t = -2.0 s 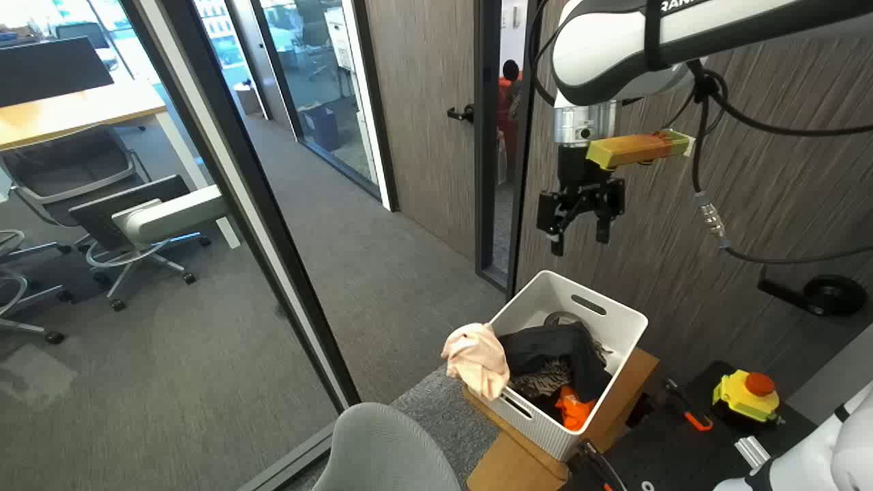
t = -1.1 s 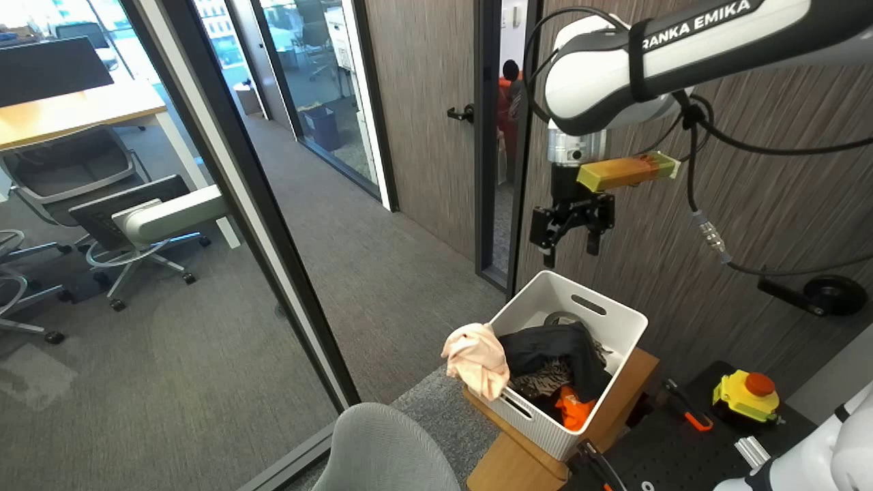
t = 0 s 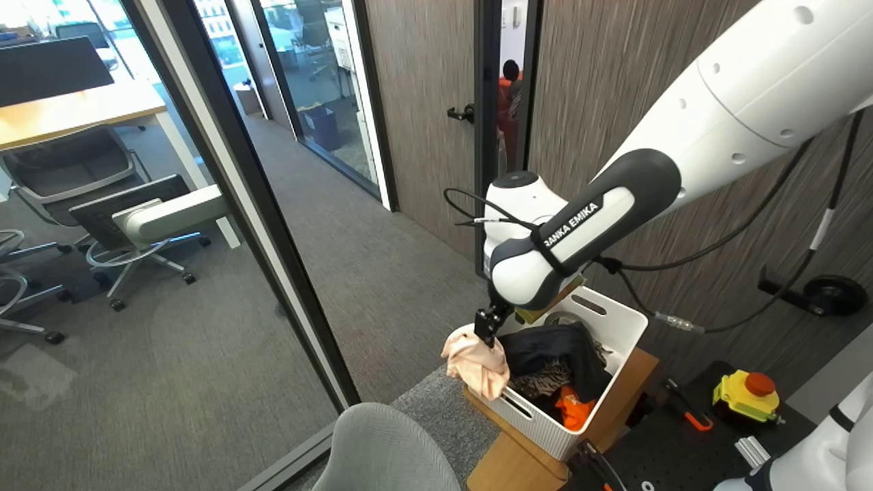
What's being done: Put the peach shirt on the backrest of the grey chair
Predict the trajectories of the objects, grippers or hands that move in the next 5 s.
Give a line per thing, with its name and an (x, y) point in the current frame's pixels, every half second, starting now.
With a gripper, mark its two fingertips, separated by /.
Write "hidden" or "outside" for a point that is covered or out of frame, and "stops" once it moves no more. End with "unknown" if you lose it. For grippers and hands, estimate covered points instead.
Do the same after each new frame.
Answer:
peach shirt: (476, 360) (476, 360) (476, 360) (476, 360) (476, 360) (477, 361) (477, 361) (459, 371) (441, 380) (424, 389) (407, 398)
gripper: (518, 322)/(490, 344) (501, 348)/(476, 373) (502, 353)/(478, 378) (502, 349)/(477, 373) (502, 349)/(477, 372) (497, 356)/(483, 370) (491, 362)/(488, 365) (486, 365)/(483, 369) (452, 369)/(451, 373) (428, 365)/(427, 369) (392, 342)/(392, 347)

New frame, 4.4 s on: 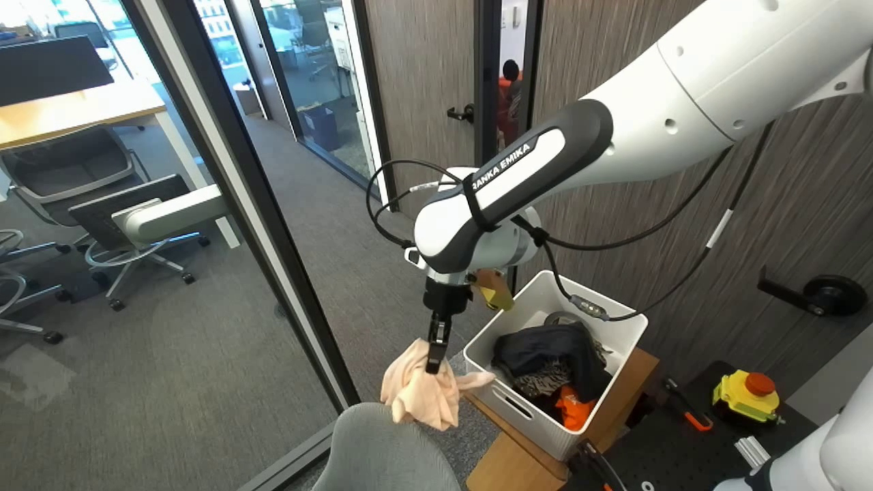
peach shirt: (427, 387) (411, 396) (394, 405) (379, 417) (376, 445) (399, 447) (414, 445) (421, 444) (428, 443) stops
gripper: (433, 367)/(432, 371) (399, 347)/(399, 352) (376, 339)/(377, 344) (385, 381)/(386, 386) (375, 414)/(378, 418) (403, 410)/(406, 414) (425, 414)/(428, 417) (440, 404)/(444, 406) (446, 399)/(451, 401) (443, 405)/(447, 407) (447, 411)/(451, 413)

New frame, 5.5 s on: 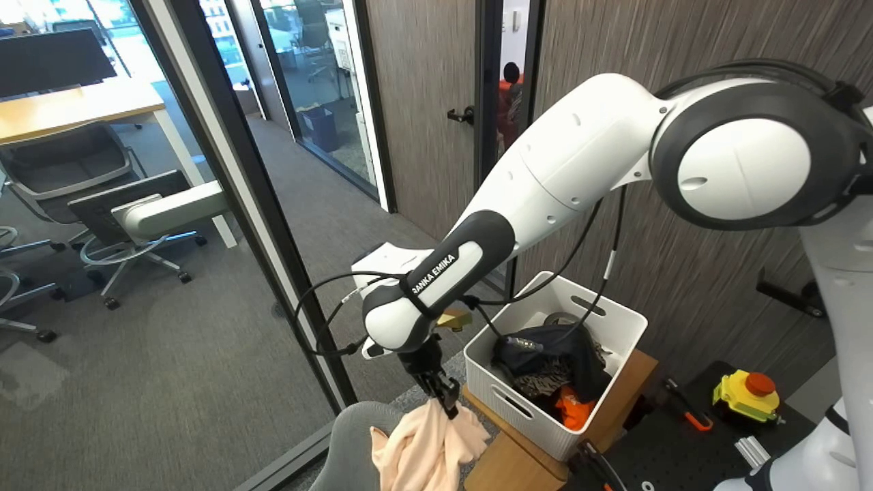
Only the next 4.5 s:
gripper: (449, 411)/(453, 413) (446, 410)/(452, 414) (435, 400)/(456, 412) (437, 386)/(458, 404) (466, 355)/(478, 382) (510, 333)/(511, 369) (568, 304)/(555, 340) (648, 292)/(618, 324) (714, 276)/(666, 300) (726, 272)/(674, 295)

